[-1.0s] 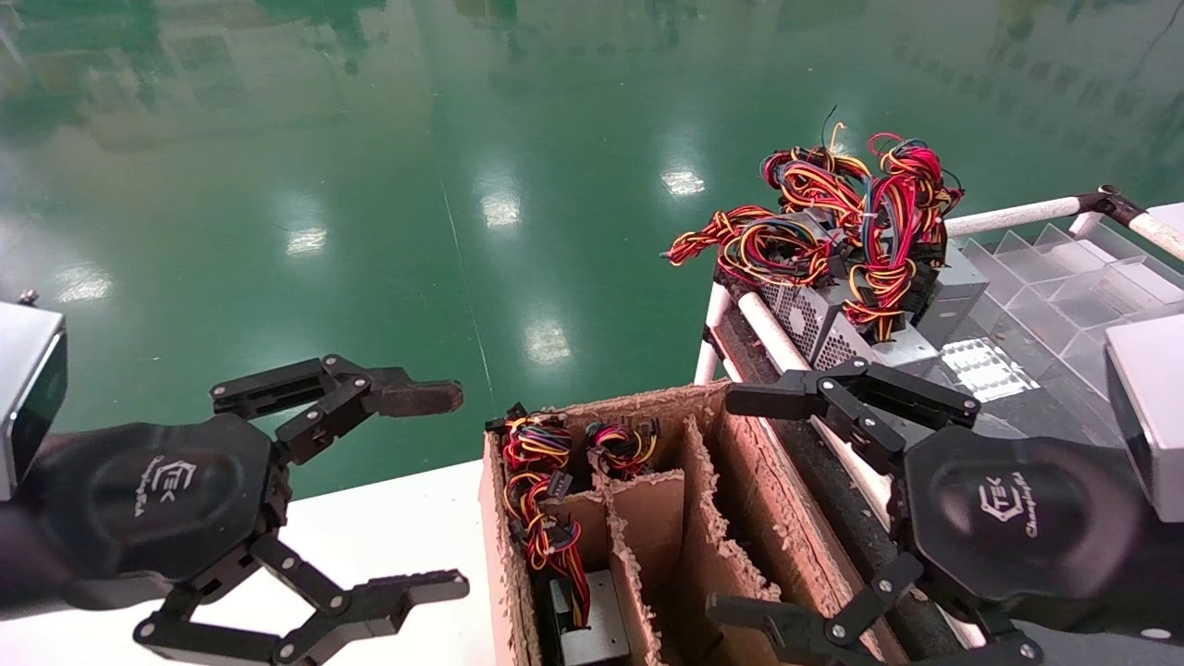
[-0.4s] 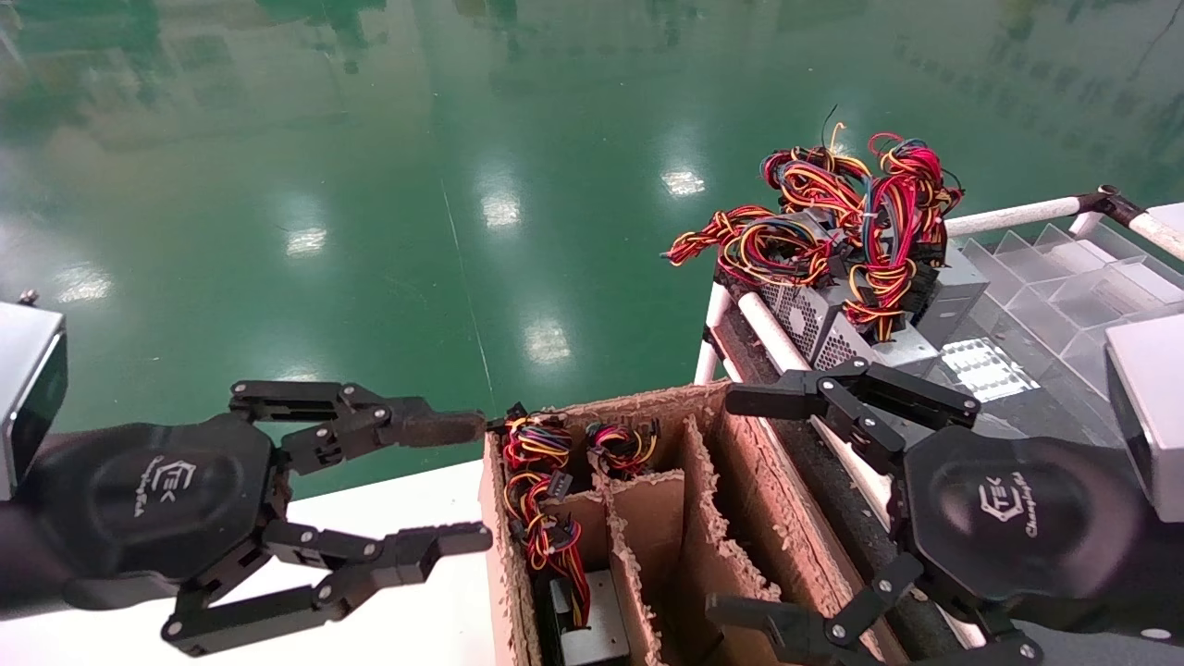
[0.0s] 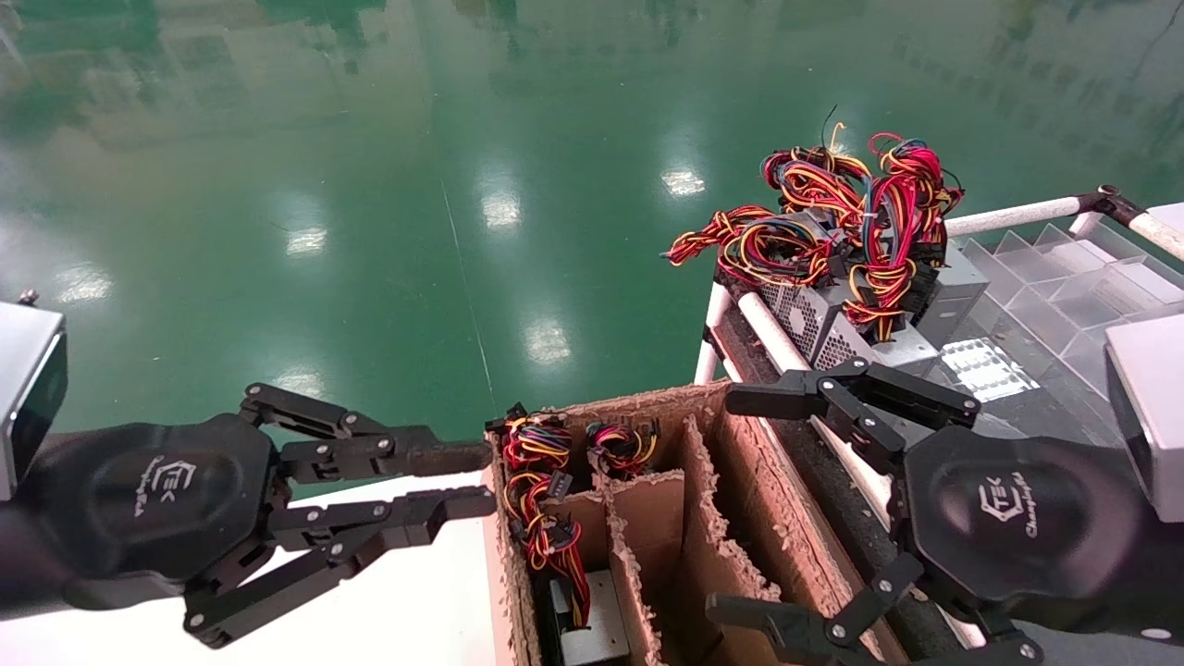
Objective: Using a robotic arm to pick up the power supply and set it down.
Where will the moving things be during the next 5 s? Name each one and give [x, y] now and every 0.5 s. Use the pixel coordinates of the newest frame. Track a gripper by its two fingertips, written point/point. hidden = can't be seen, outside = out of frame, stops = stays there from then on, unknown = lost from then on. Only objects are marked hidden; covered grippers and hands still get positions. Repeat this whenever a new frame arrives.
grey power supply with coloured cables: [574, 590] [574, 590] [574, 590] [574, 590] [574, 590] [574, 590] [574, 590] [571, 580] [628, 506] [725, 389] [822, 273]
robot's left gripper: [467, 448]/[467, 384] [471, 423]/[471, 407] [470, 428]/[470, 402] [463, 462]/[463, 373] [441, 505]/[444, 343] [429, 521]/[435, 333] stops
robot's right gripper: [720, 612]/[725, 449] [720, 612]/[725, 449] [703, 599]/[714, 453] [631, 619]/[646, 510] [577, 612]/[595, 517] [553, 599]/[570, 515] [542, 579]/[552, 526] [541, 555]/[546, 534] [549, 502]/[552, 486] [626, 351]/[632, 335] [826, 165]/[835, 150]

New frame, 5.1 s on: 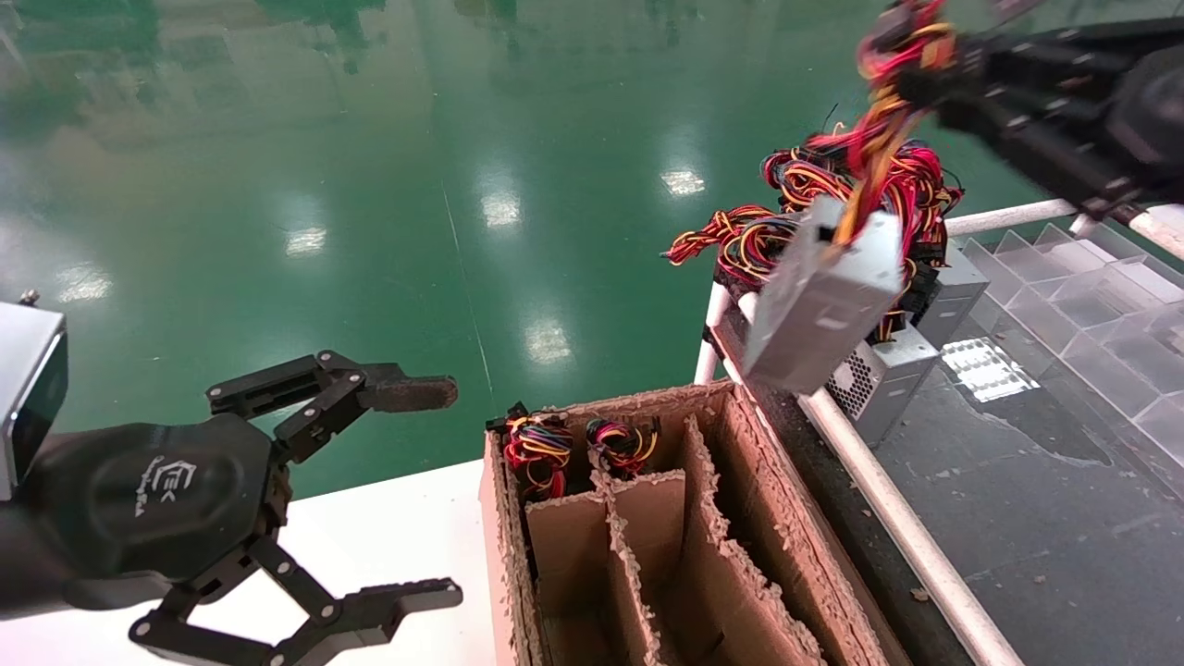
grey power supply with coloured cables: [842, 250] [951, 317] [1001, 353] [1012, 367] [975, 351] [956, 346] [944, 346] [931, 346] [923, 352] stops
robot's right gripper: [874, 138]/[883, 122] [1053, 148]/[1062, 134] [1131, 230]/[1140, 217] [1107, 264]/[1116, 253] [1019, 251]/[1028, 241] [949, 238]/[956, 228] [921, 235]/[929, 225] [929, 239]/[942, 221] [935, 230]/[967, 198] [935, 219]/[978, 181] [887, 263]/[929, 205]

